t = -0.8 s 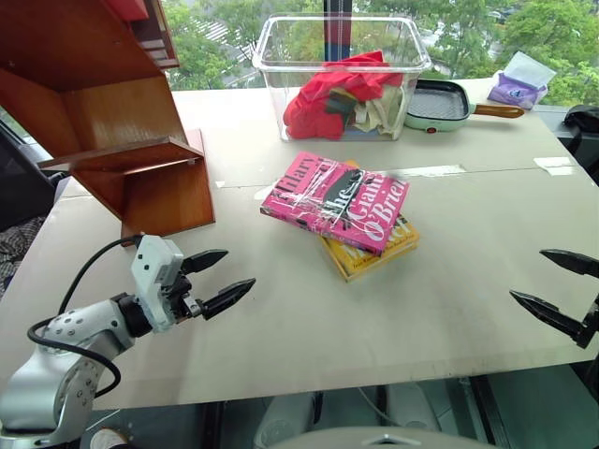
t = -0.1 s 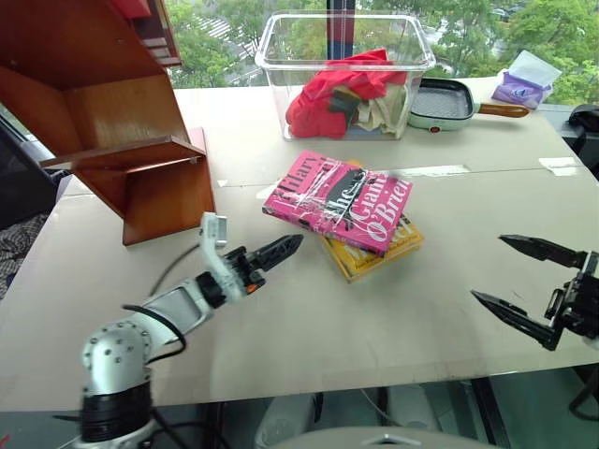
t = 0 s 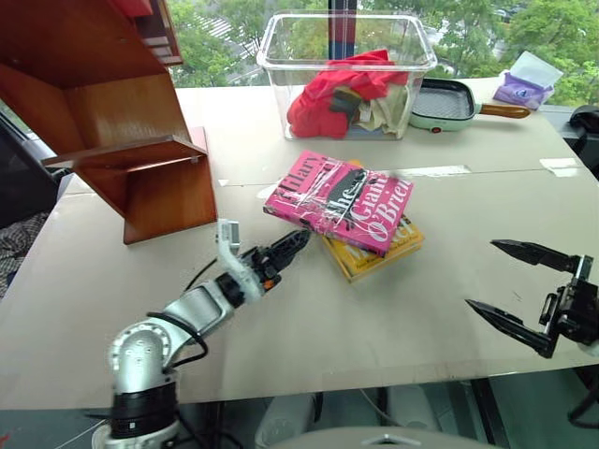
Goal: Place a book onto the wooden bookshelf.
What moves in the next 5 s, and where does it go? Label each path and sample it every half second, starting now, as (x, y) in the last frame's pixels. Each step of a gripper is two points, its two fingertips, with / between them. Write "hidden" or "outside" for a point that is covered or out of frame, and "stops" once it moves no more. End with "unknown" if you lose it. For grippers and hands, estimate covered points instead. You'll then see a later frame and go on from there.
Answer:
pink book: (339, 200) (344, 200) (351, 199) (340, 135) (329, 71) (263, 33) (136, 63) (82, 106) (81, 128) (87, 134) (92, 133)
left gripper: (303, 233)/(311, 230) (315, 233)/(317, 204) (328, 218)/(321, 193) (326, 149)/(319, 126) (323, 81)/(317, 59) (258, 36)/(258, 18) (126, 61)/(125, 44) (81, 106)/(78, 88) (106, 137)/(90, 109) (181, 177)/(167, 163) (280, 235)/(295, 268)
right gripper: (490, 241)/(464, 299) (496, 260)/(474, 320) (506, 256)/(482, 317) (491, 249)/(468, 307) (476, 241)/(455, 296) (460, 229)/(439, 280) (449, 209)/(427, 259) (463, 180)/(436, 235) (489, 157)/(460, 216) (512, 144)/(484, 207) (527, 157)/(503, 219)

